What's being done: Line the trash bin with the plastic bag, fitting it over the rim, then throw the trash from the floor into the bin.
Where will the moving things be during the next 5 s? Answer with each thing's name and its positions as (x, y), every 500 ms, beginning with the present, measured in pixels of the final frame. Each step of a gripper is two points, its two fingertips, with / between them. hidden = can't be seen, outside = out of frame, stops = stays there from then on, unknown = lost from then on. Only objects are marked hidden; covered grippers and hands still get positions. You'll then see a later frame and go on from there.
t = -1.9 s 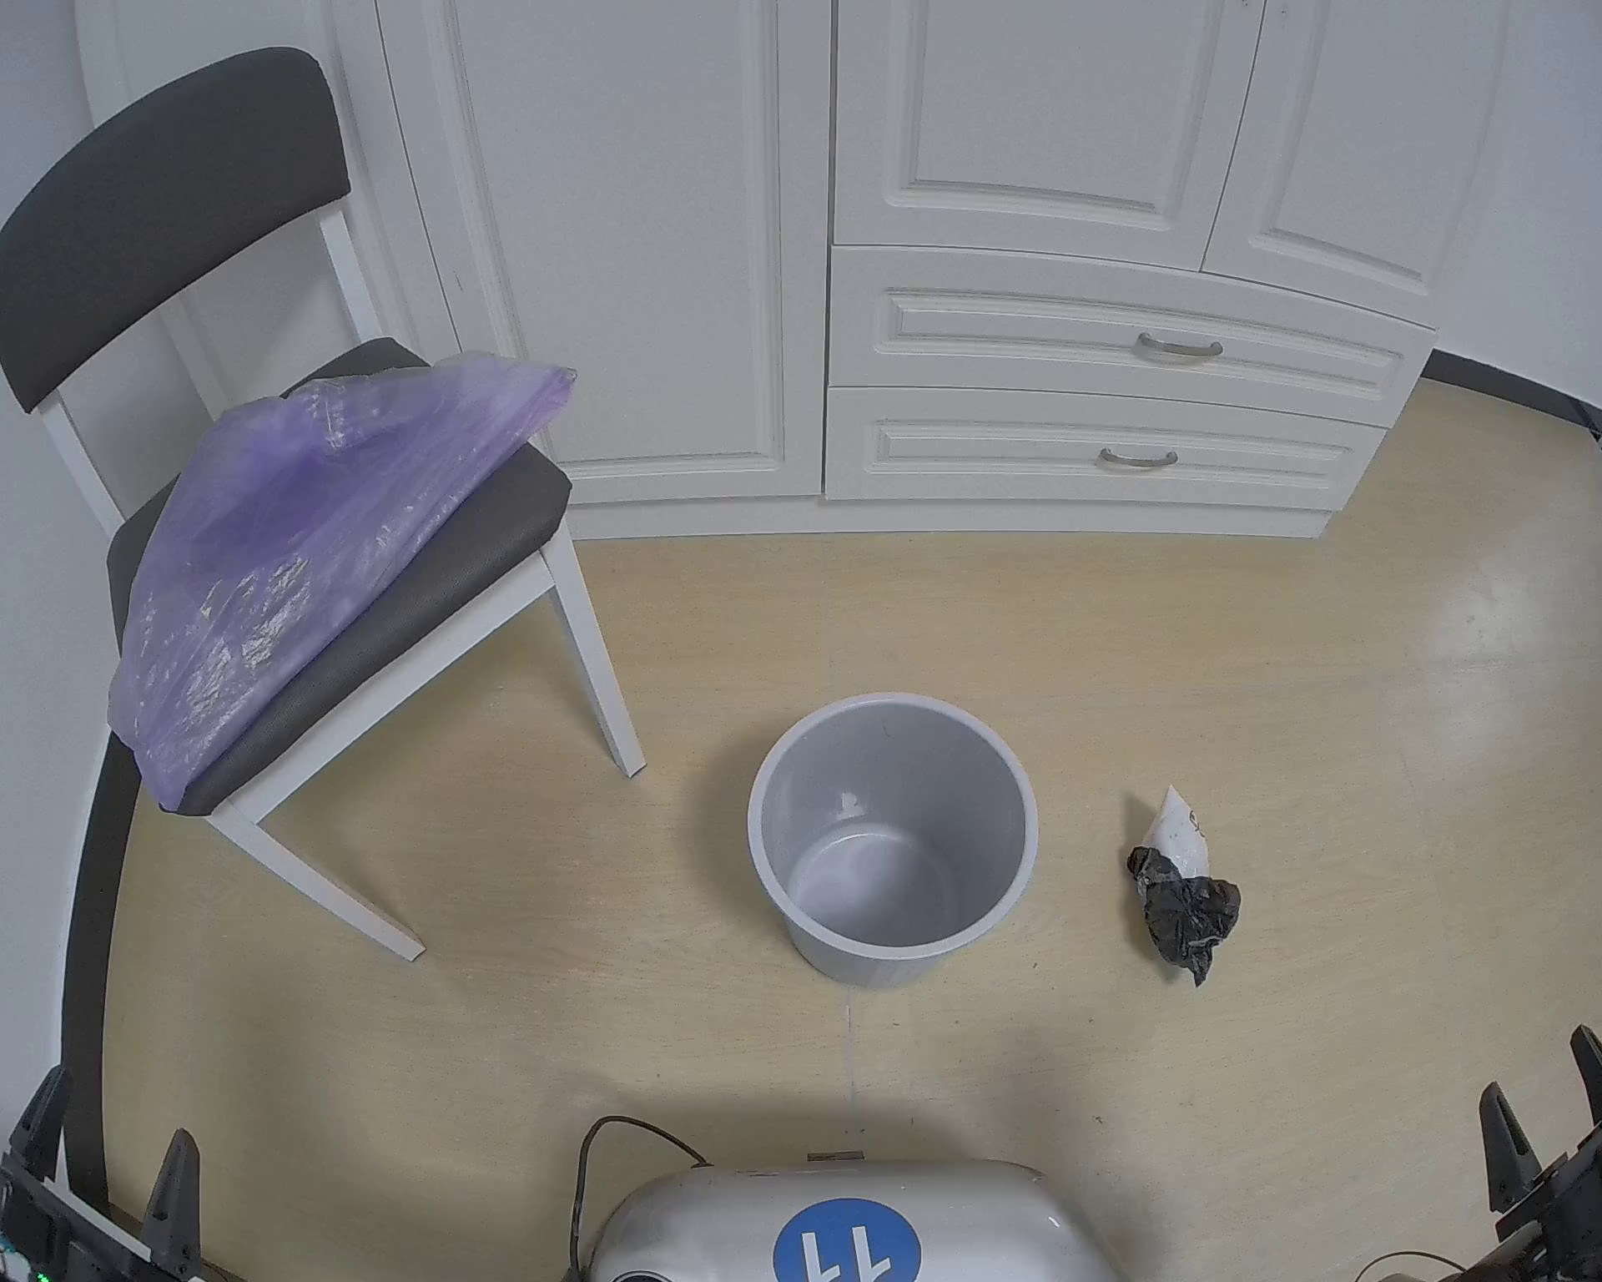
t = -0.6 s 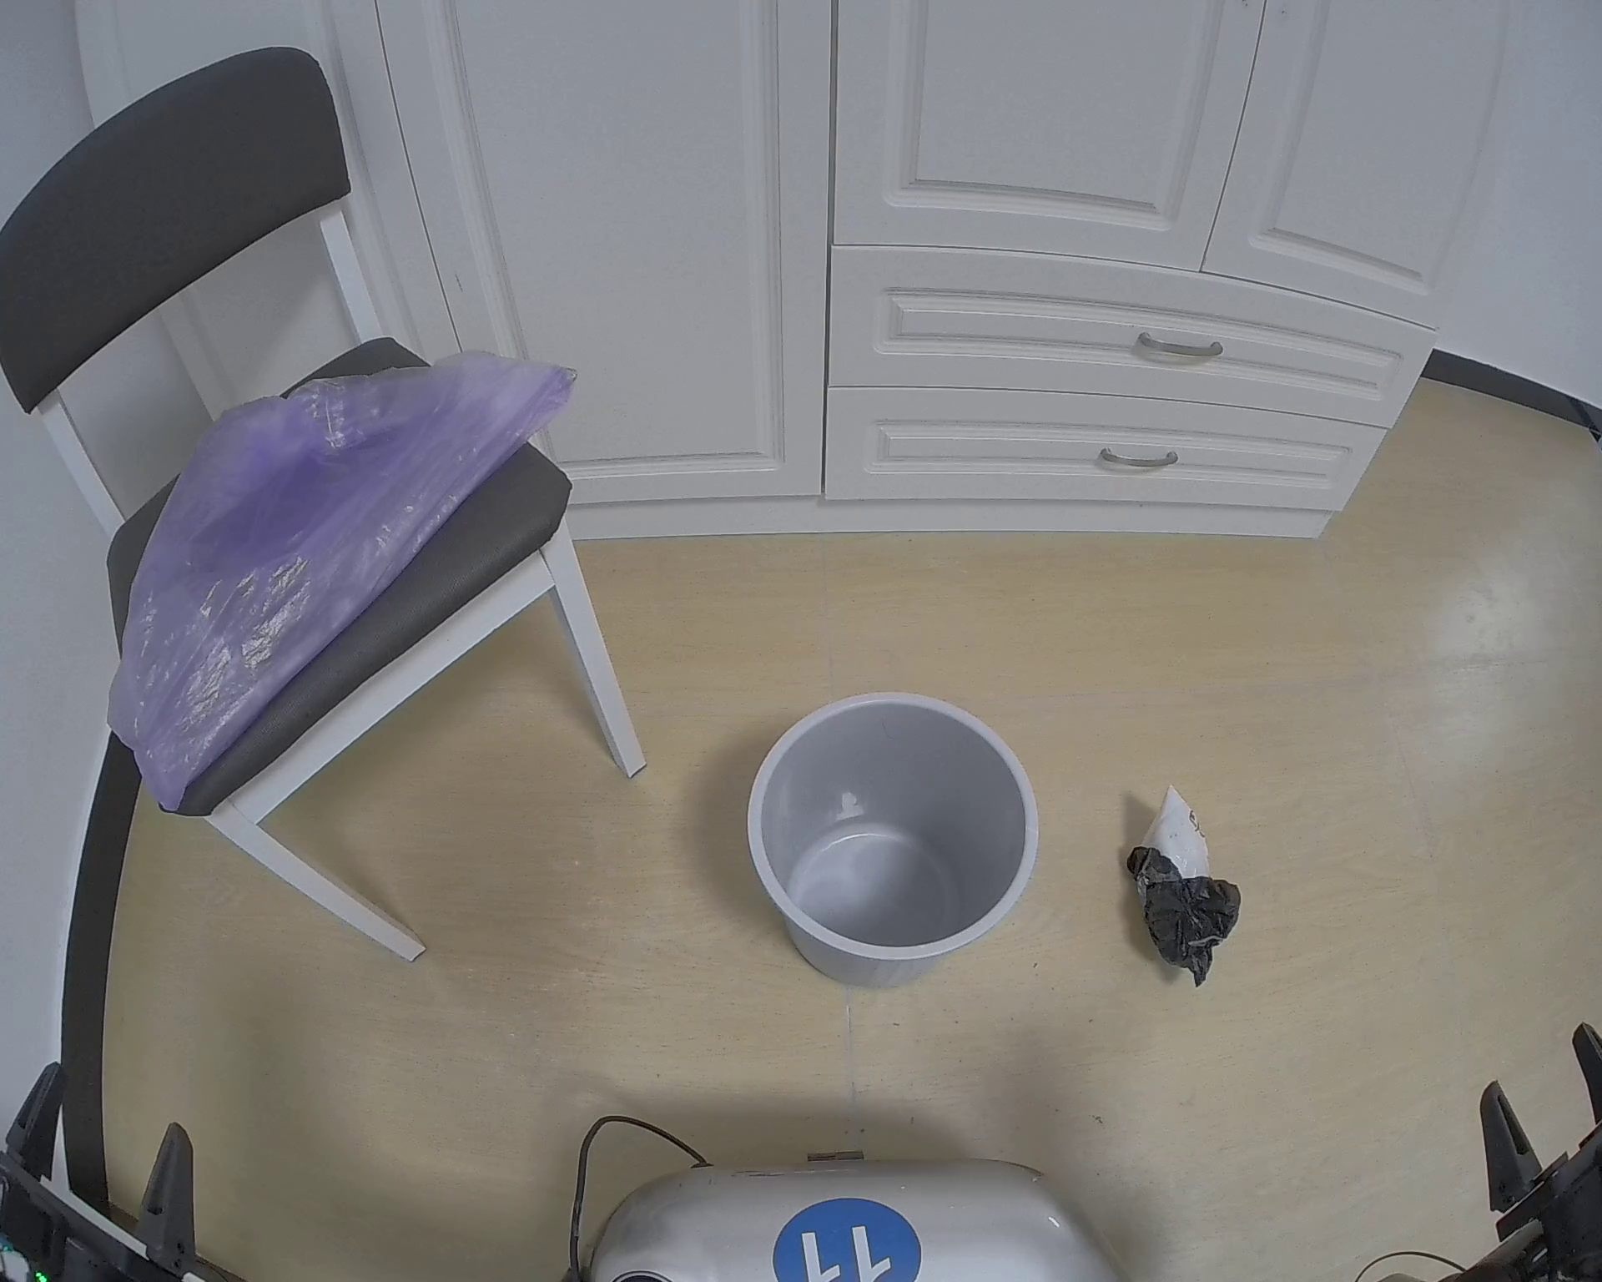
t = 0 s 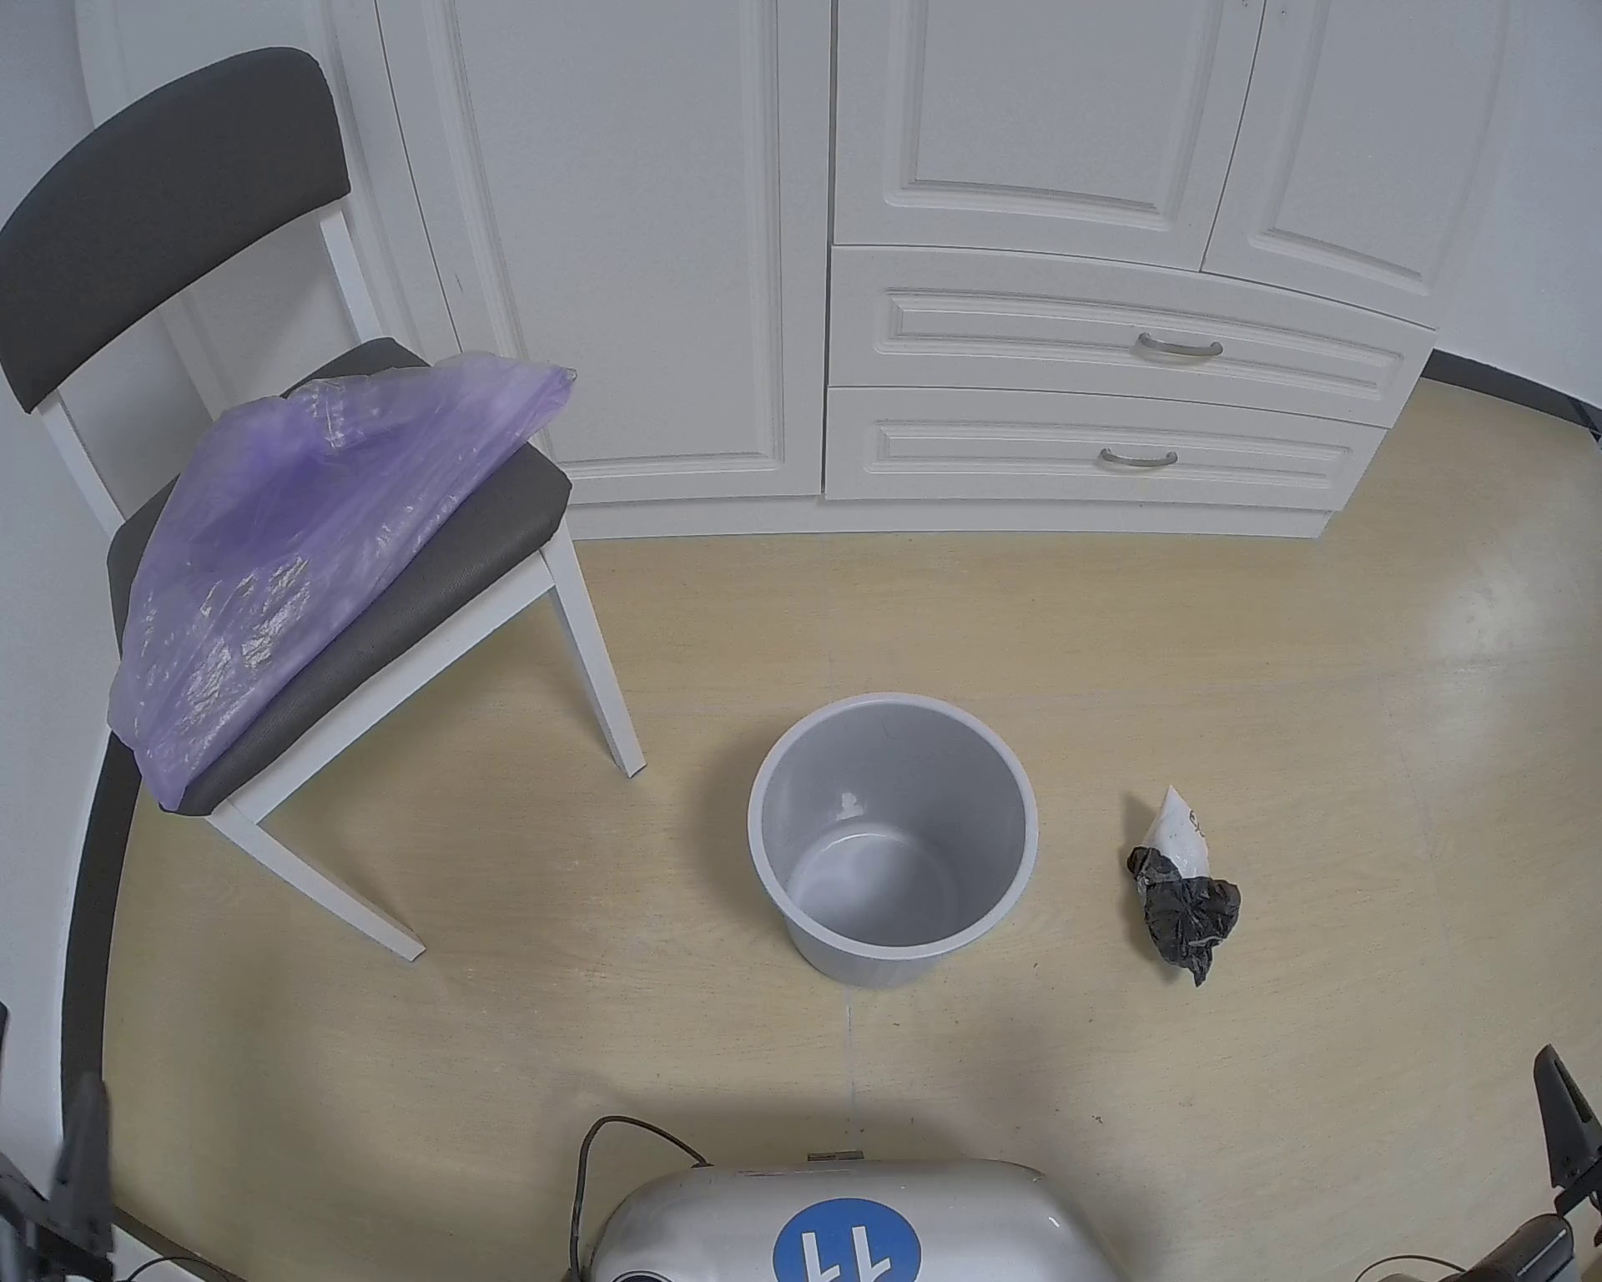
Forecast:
purple plastic bag: (305, 533) (305, 533) (305, 533) (305, 533) (308, 530) (311, 526) (313, 516) (315, 490) stops
robot's left gripper: (7, 1012)/(100, 1083) outside/(63, 790) (25, 687)/(148, 743) (98, 666)/(213, 746) (124, 679)/(232, 764) (110, 684)/(212, 766) (70, 664)/(173, 740) (33, 605)/(138, 672) (66, 622)/(173, 692) (55, 597)/(163, 662) (43, 545)/(153, 597)
robot's right gripper: (1545, 1052)/outside (1534, 850)/outside (1446, 738)/(1528, 717) (1423, 748)/(1507, 728) (1415, 754)/(1500, 733) stops

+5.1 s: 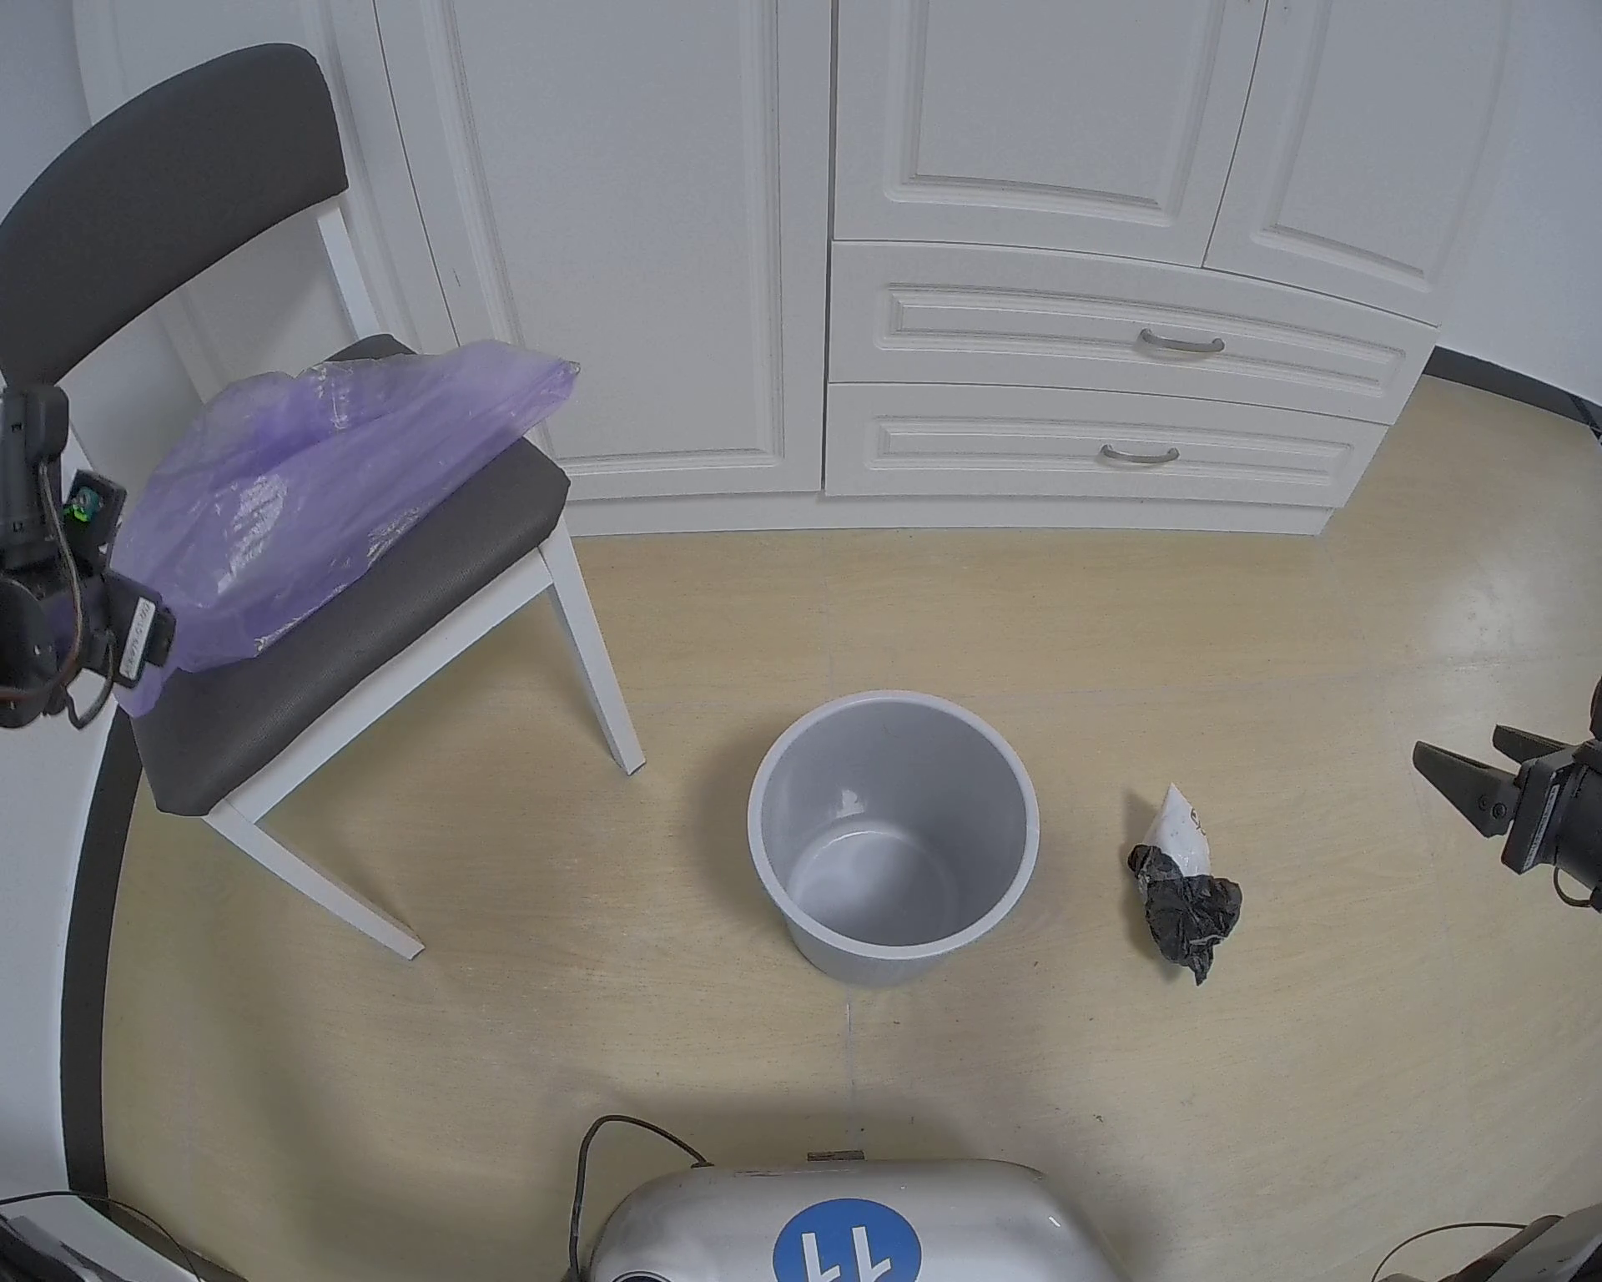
purple plastic bag: (308, 498) (326, 498) (332, 495) (334, 491) (335, 486) (333, 488) (326, 488) (327, 495) (376, 510) (419, 543) (465, 597)
robot's left gripper: (54, 570)/(163, 626) (130, 637)/(241, 703) (132, 610)/(242, 669) (77, 556)/(186, 603) (144, 568)/(251, 628) (127, 572)/(229, 635) (164, 593)/(181, 603) (181, 571)/(187, 574) (331, 597)/(339, 598) (411, 686)/(420, 687) (464, 745)/(473, 747)
robot's right gripper: (1421, 753)/(1497, 737) (1419, 756)/(1495, 740) (1418, 758)/(1493, 742) (1418, 757)/(1494, 741) (1418, 756)/(1493, 740) (1418, 756)/(1494, 740) (1417, 758)/(1493, 743) (1403, 719)/(1476, 707) (1286, 716)/(1378, 709) (1218, 802)/(1320, 777) (1152, 793)/(1265, 756)

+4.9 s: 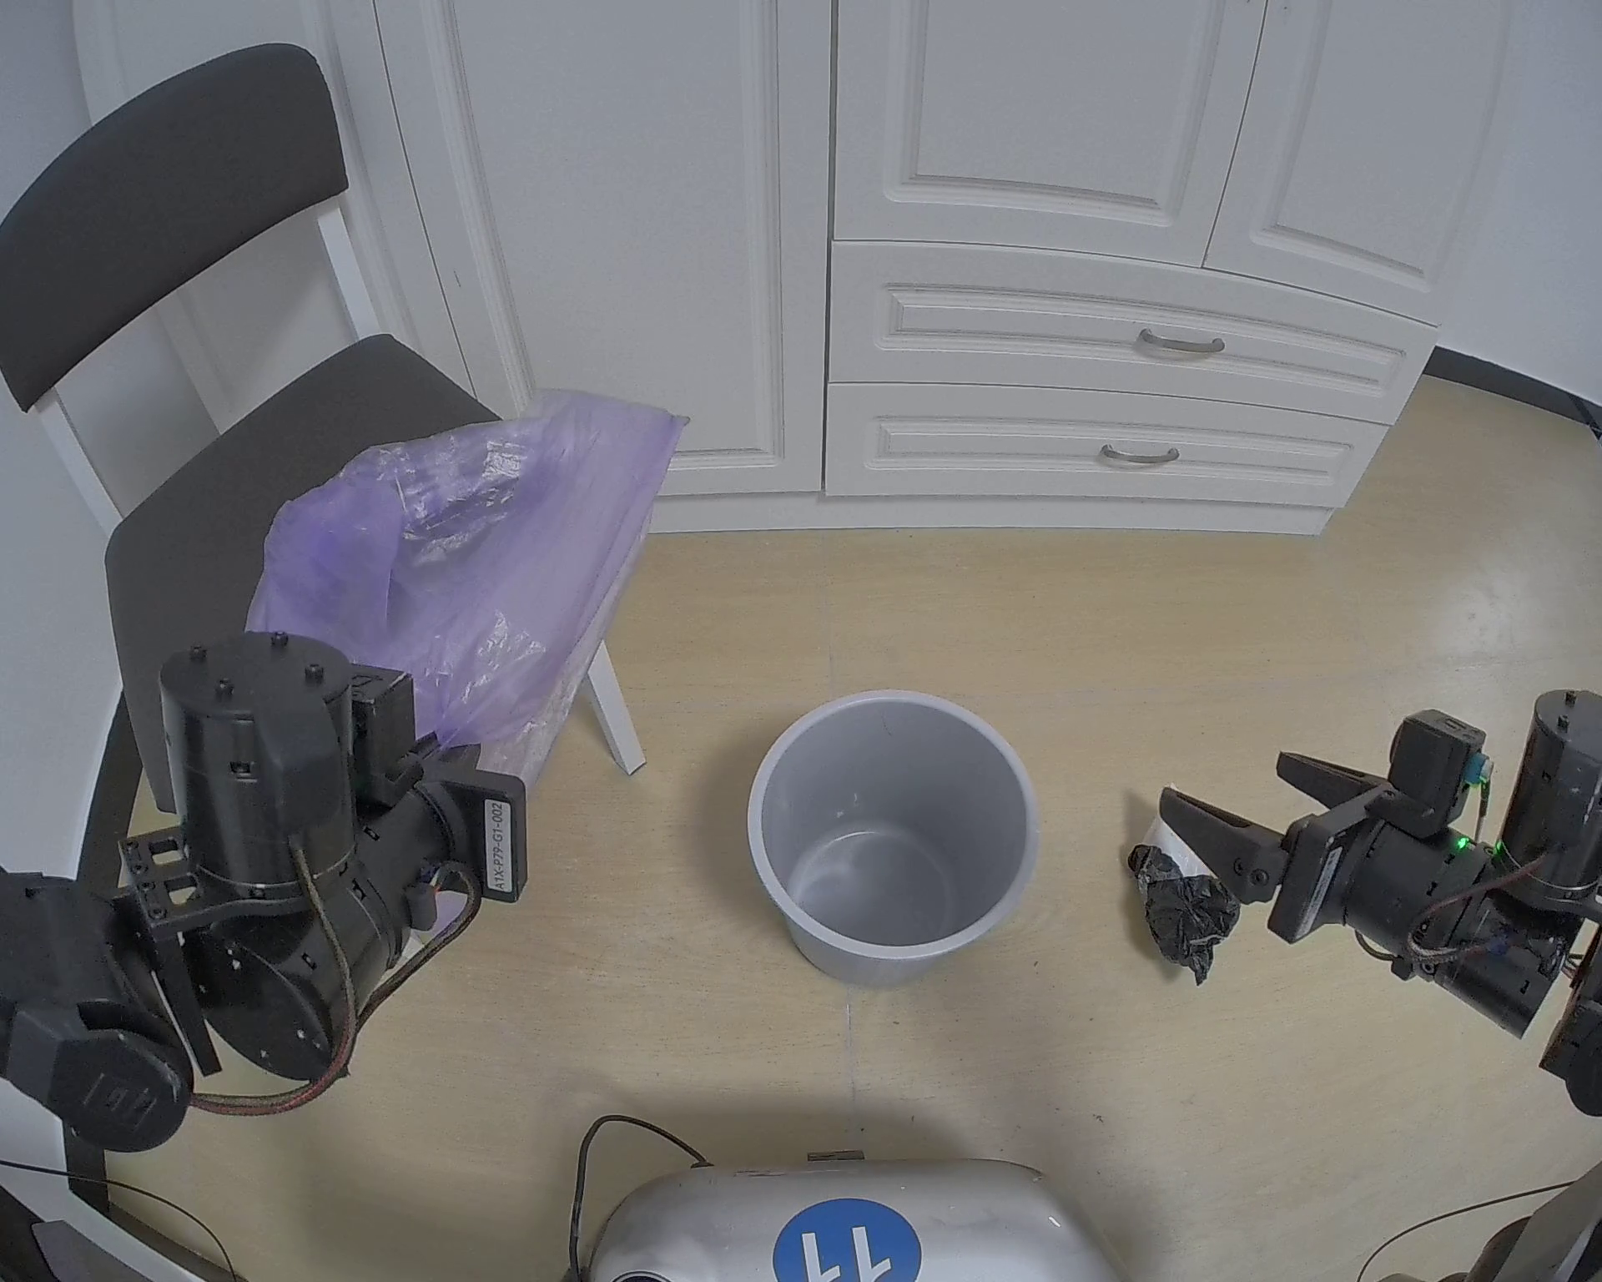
purple plastic bag: (461, 591) (491, 633) (513, 674) (533, 726) (605, 797) (670, 843) (724, 848) (767, 845) (799, 817) (853, 750) (913, 736)
robot's left gripper: (465, 745)/(474, 747) (500, 758)/(510, 760) (537, 754)/(548, 757) (571, 761)/(583, 765) (590, 762)/(603, 766) (630, 776)/(643, 781) (669, 809)/(682, 815) (635, 830)/(647, 836) (574, 813)/(585, 817) (571, 743)/(580, 744) (606, 722)/(614, 721)
robot's right gripper: (1169, 798)/(1280, 762) (1038, 808)/(1156, 782) (967, 840)/(1090, 809) (880, 809)/(999, 823) (837, 839)/(954, 855) (843, 844)/(953, 867) (834, 854)/(940, 879) (899, 849)/(904, 850) (959, 812)/(965, 813) (1064, 763)/(1070, 762) (1220, 787)/(1226, 784)

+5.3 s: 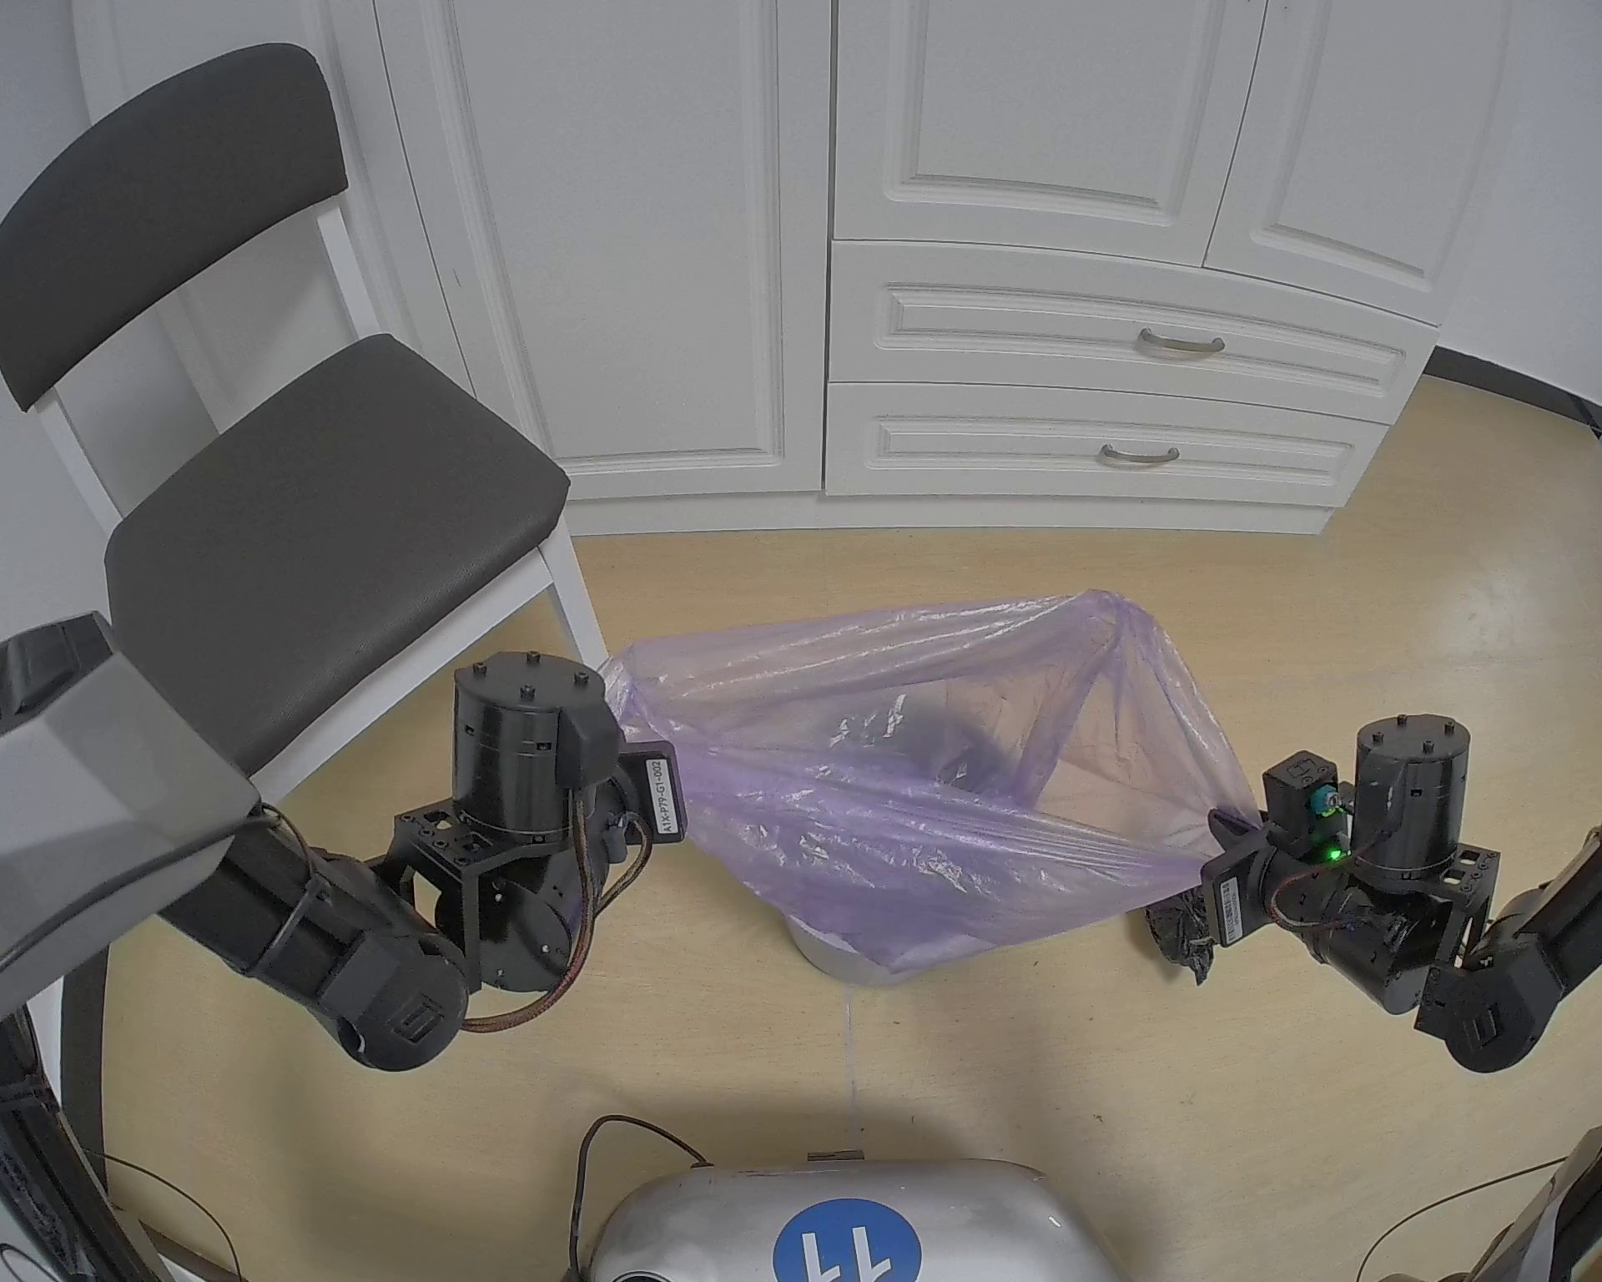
purple plastic bag: (931, 774) (916, 764) (901, 746) (904, 776) (903, 839) (909, 862) (906, 892) (896, 853) (893, 853) (897, 863) (900, 872)
robot's left gripper: (608, 745)/(616, 745) (658, 747)/(665, 747) (666, 729)/(672, 728) (673, 808)/(680, 808) (642, 863)/(649, 864) (637, 874)/(645, 875) (666, 895)/(673, 896) (646, 819)/(653, 819) (677, 876)/(683, 876) (655, 851)/(662, 851) (648, 873)/(657, 873)
robot's right gripper: (1217, 818)/(1223, 815) (1140, 802)/(1147, 800) (1103, 756)/(1110, 755) (1096, 795)/(1102, 793) (1124, 902)/(1130, 899) (1148, 926)/(1154, 923) (1104, 941)/(1110, 938) (1078, 909)/(1083, 907) (1076, 913)/(1081, 911) (1039, 939)/(1143, 888) (1061, 888)/(1175, 837)

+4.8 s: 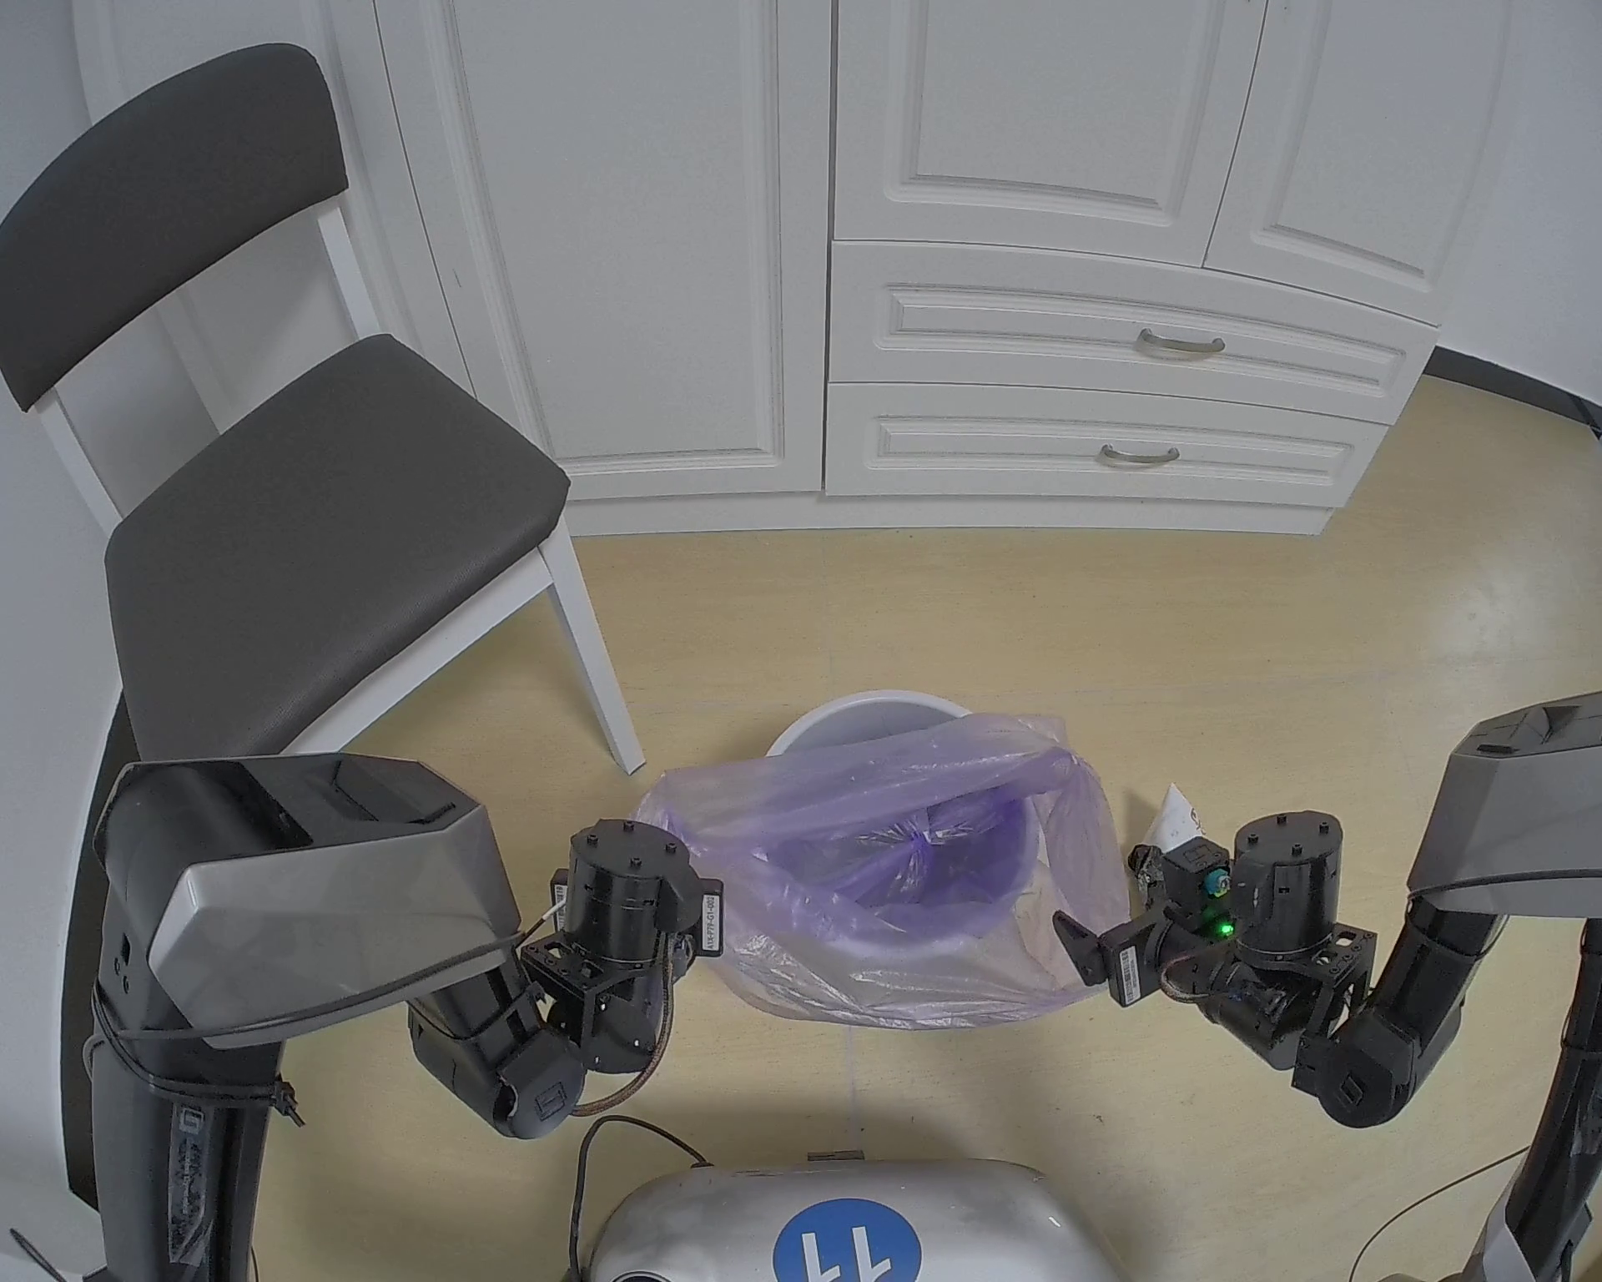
purple plastic bag: (899, 869) (901, 876) (904, 869) (887, 867) (879, 869) (881, 863) (886, 834) (871, 811) (877, 814) stops
robot's left gripper: (654, 862)/(661, 863) (589, 879)/(706, 895) (577, 876)/(707, 898) (567, 865)/(696, 886) (561, 856)/(689, 877) (571, 839)/(698, 852) (575, 810)/(700, 813) (559, 780)/(680, 770) (558, 804)/(680, 801) (555, 812)/(679, 815) (552, 811)/(676, 814)
robot's right gripper: (1063, 918)/(1175, 860) (1044, 833)/(1161, 794) (1029, 743)/(1077, 730) (954, 791)/(960, 790) (931, 767)/(936, 768) (947, 779)/(952, 779) (1017, 707)/(1023, 707) (1001, 679)/(1006, 680) (962, 685)/(1067, 694) (1019, 761)/(1122, 743) (1067, 767)/(1164, 748)

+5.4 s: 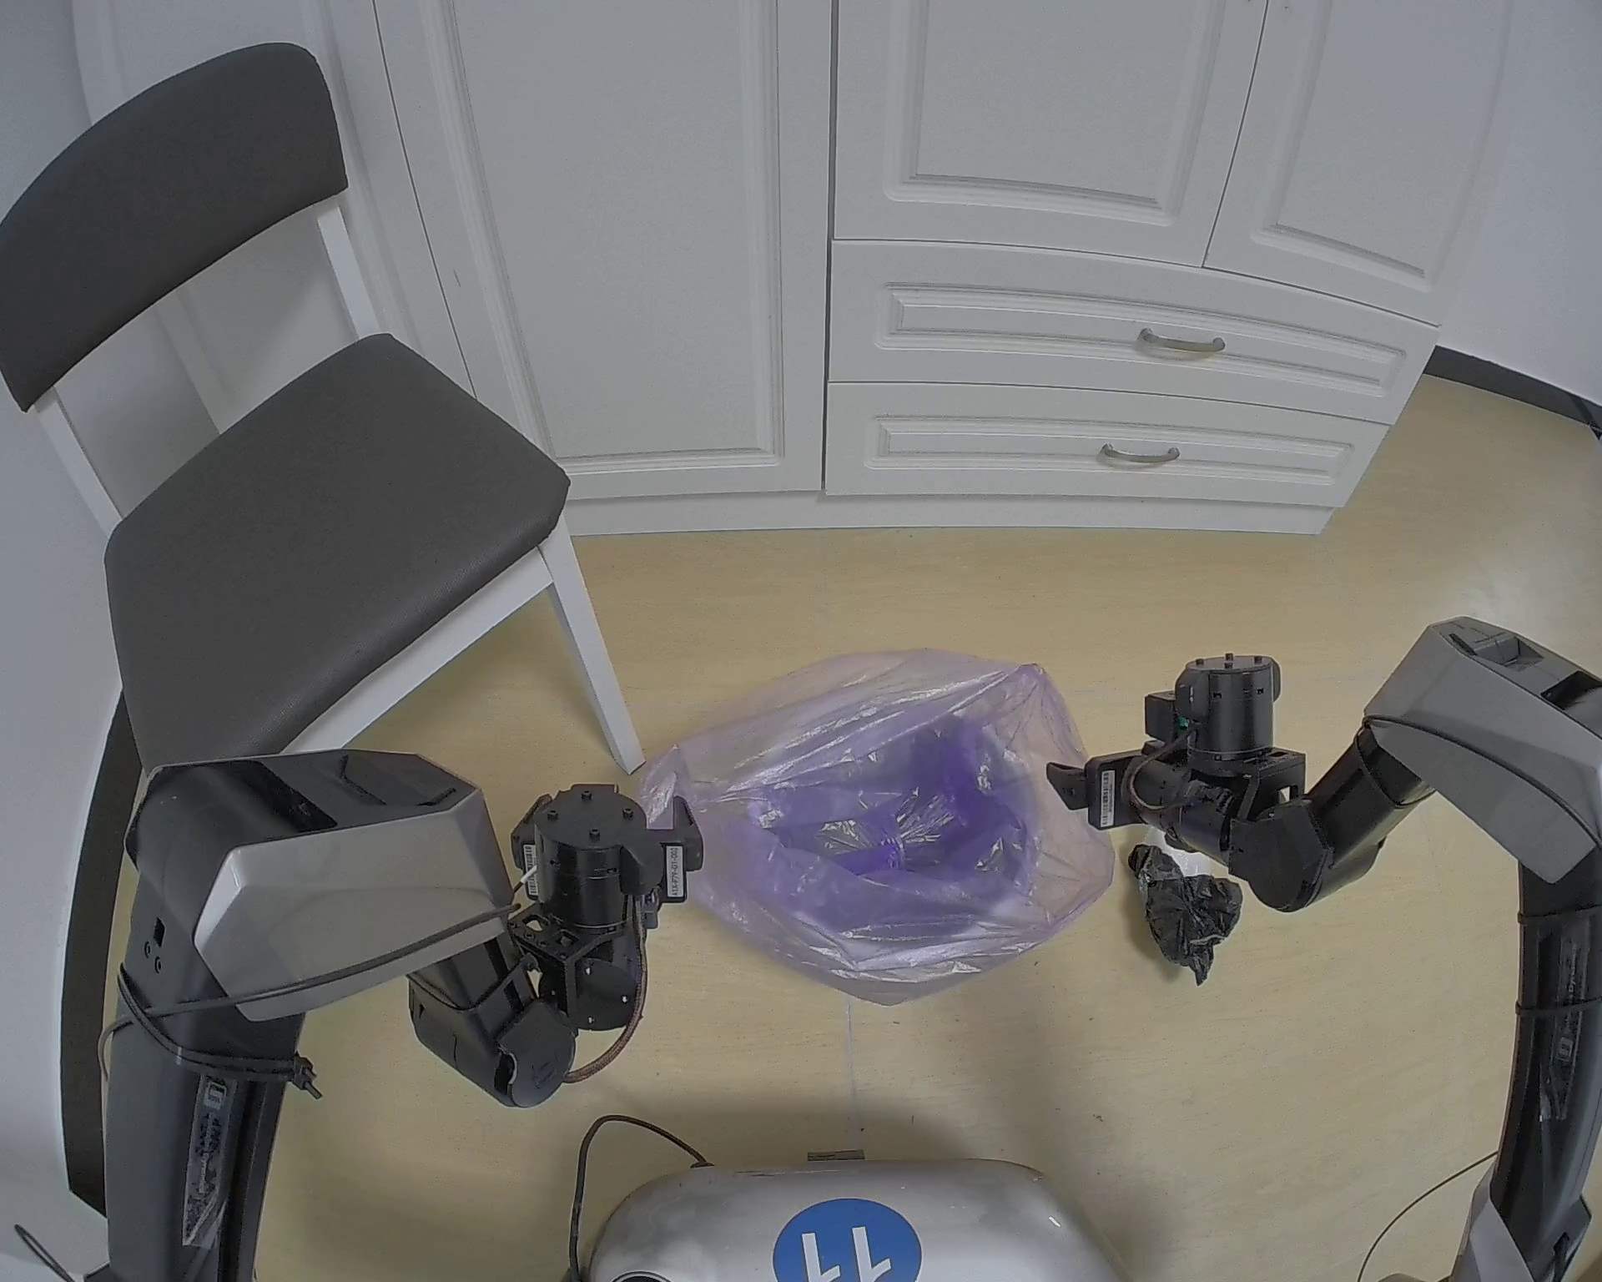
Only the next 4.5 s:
robot's left gripper: (552, 808)/(676, 810) (612, 763)/(743, 784) (699, 717)/(823, 758) (717, 675)/(834, 711) (670, 613)/(784, 635) (683, 606)/(800, 625) (670, 664)/(798, 699) (612, 704)/(735, 732) (607, 709)/(724, 734) (619, 685)/(736, 700)

